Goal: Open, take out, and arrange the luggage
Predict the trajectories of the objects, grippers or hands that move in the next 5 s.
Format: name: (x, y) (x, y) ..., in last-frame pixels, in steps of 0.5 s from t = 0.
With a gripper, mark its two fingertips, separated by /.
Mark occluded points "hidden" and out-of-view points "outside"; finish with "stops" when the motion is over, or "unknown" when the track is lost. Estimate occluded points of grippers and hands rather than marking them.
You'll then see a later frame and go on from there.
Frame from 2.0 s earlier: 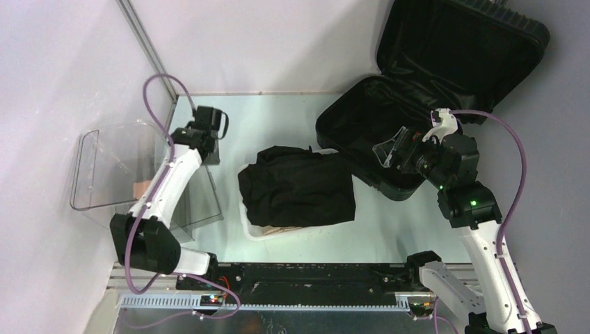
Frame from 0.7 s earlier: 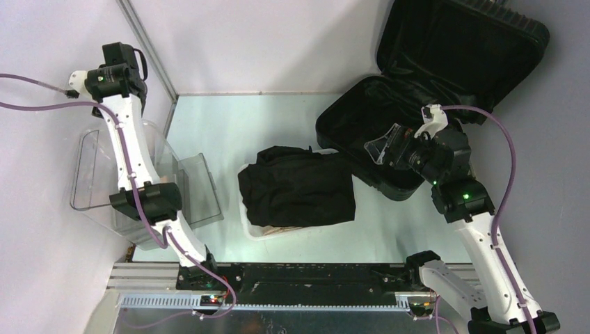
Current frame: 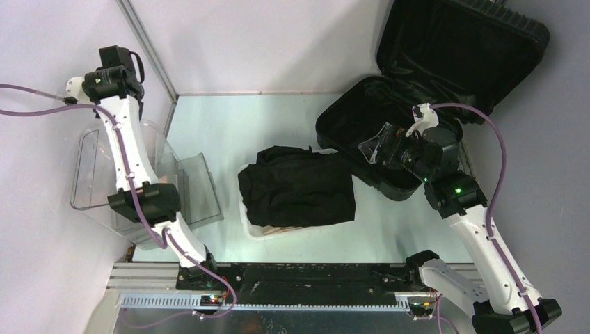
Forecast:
clear acrylic organizer box: (132, 180) (137, 170) (143, 165) stops
square peach pad: (151, 191) (160, 183) (166, 176) (170, 173) (170, 173) hidden (168, 173) stops
round peach makeup puff: hidden hidden hidden hidden hidden hidden (423, 151) (426, 149) (406, 136) (359, 162) (313, 201)
left gripper: (138, 124)/(124, 124) (153, 118)/(141, 115) (164, 113)/(153, 110) (179, 101)/(162, 95) (216, 101)/(188, 95) (259, 134)/(230, 135) (263, 152)/(237, 155) (264, 157)/(239, 160) (272, 150)/(252, 157) (288, 174)/(275, 162) (298, 205)/(296, 172)
right gripper: (358, 145)/(371, 162) (358, 143)/(370, 161) (360, 143)/(371, 161) (367, 143)/(376, 158) (382, 139)/(387, 156) (394, 135)/(397, 156) (400, 138)/(406, 155) (411, 140)/(416, 151) (401, 132)/(405, 140) (358, 159)/(362, 165) (314, 197)/(318, 200)

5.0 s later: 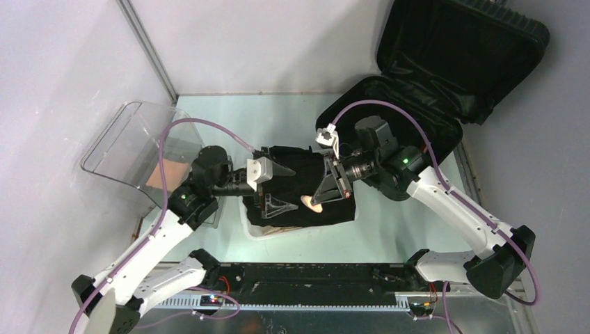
translucent grey drawer: (203, 190) (203, 190) (203, 190) (203, 190) (203, 190) (203, 190) (203, 190) (203, 190) (200, 190) (190, 191) (184, 190)
round peach makeup puff: (312, 204) (310, 206) (308, 205) (296, 194) (265, 164) hidden (214, 183) hidden hidden hidden hidden
left gripper: (298, 207)/(296, 173) (298, 213)/(301, 189) (301, 207)/(303, 196) (291, 195)/(291, 191) (260, 170)/(257, 166) (220, 182)/(215, 181) (220, 185)/(210, 184) (229, 192)/(210, 189) (232, 194)/(211, 190) (227, 192)/(214, 189) (223, 186)/(215, 183)
right gripper: (312, 199)/(316, 203) (310, 201)/(314, 205) (308, 201)/(313, 205) (312, 194)/(323, 200) (325, 179)/(352, 189) (332, 178)/(357, 190) (335, 180)/(361, 192) (336, 179)/(362, 192) (337, 179)/(362, 192) stops

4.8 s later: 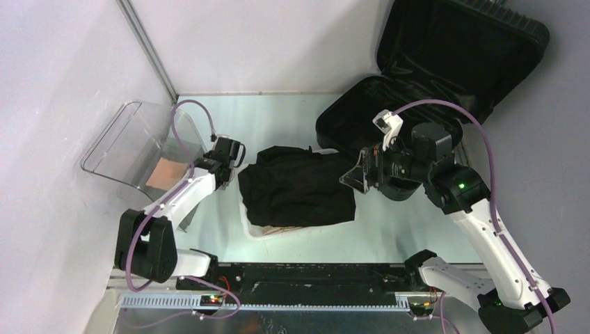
left gripper: (224, 188)/(216, 185) (221, 181)/(214, 179) (226, 187)/(220, 185) (232, 192)/(225, 189) (236, 194)/(229, 191) (238, 192)/(232, 190) (241, 189)/(234, 186) (240, 183)/(234, 181) (228, 178)/(222, 176) (224, 180)/(218, 179) (223, 184)/(218, 182)
right gripper: (339, 180)/(365, 193) (345, 176)/(371, 192) (347, 176)/(373, 192) (352, 177)/(377, 192) (357, 178)/(382, 194) stops

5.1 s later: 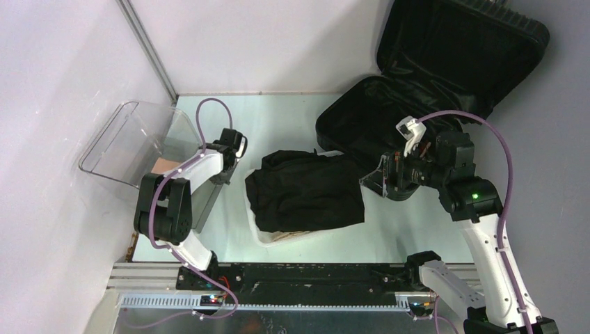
translucent grey drawer: (195, 195) (197, 197) (197, 198) (200, 199) (206, 203) stops
left gripper: (223, 185)/(218, 183) (225, 185)/(219, 184) (221, 190)/(215, 187) (219, 199)/(212, 196) (225, 193)/(213, 190) (228, 165)/(203, 161) (229, 153)/(200, 151) (243, 155)/(197, 147) stops
right gripper: (359, 180)/(384, 197) (358, 180)/(383, 197) (357, 180)/(383, 196) (356, 180)/(383, 196) (359, 178)/(384, 196) (367, 169)/(385, 185) (394, 156)/(413, 164) (412, 139)/(430, 148) (416, 136)/(432, 145) stops

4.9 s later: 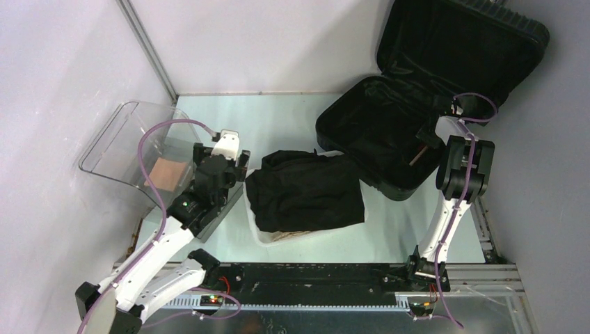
slim peach cosmetic stick: (419, 155) (417, 156) (415, 156) (414, 157) (413, 157) (410, 156) (410, 156) (410, 156) (412, 156) (416, 141) (381, 143)
left gripper: (247, 157)/(199, 148) (247, 157)/(199, 148) (247, 157)/(198, 148) (247, 158)/(198, 149) (247, 158)/(198, 149) (247, 158)/(198, 149) (248, 158)/(199, 149) (248, 158)/(199, 149) (246, 158)/(197, 149) (252, 153)/(217, 151) (284, 162)/(263, 157)
right gripper: (417, 137)/(431, 149) (414, 139)/(429, 151) (412, 141)/(425, 152) (409, 144)/(423, 154) (413, 145)/(423, 155) (412, 144)/(421, 152) (413, 145)/(421, 152) (413, 146)/(420, 152) (414, 146)/(419, 151) (418, 131)/(423, 135) (381, 134)/(386, 138)

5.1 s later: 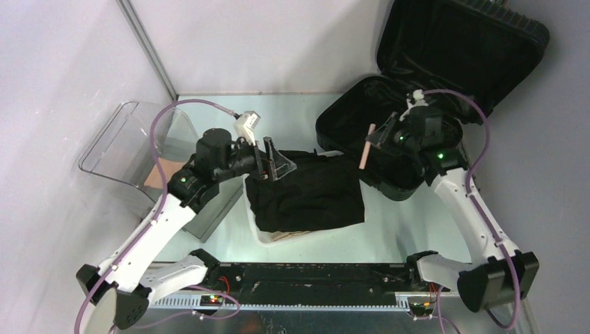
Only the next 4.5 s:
slim peach cosmetic stick: (367, 146) (327, 157) (315, 161) (305, 163) (255, 163) (224, 180) hidden (213, 199) (217, 201) (222, 202)
left gripper: (296, 166)/(277, 160) (313, 166)/(299, 156) (318, 167)/(306, 159) (308, 169)/(302, 165) (256, 170)/(251, 169) (224, 188)/(219, 186) (226, 193)/(220, 190) (222, 200)/(213, 195) (237, 188)/(214, 180) (254, 170)/(227, 167)
right gripper: (366, 137)/(372, 142) (326, 148)/(331, 151) (314, 150)/(319, 154) (316, 151)/(324, 158) (332, 153)/(348, 173) (342, 162)/(357, 181) (359, 159)/(374, 182) (367, 157)/(380, 178) (368, 162)/(378, 179) (383, 163)/(394, 175)

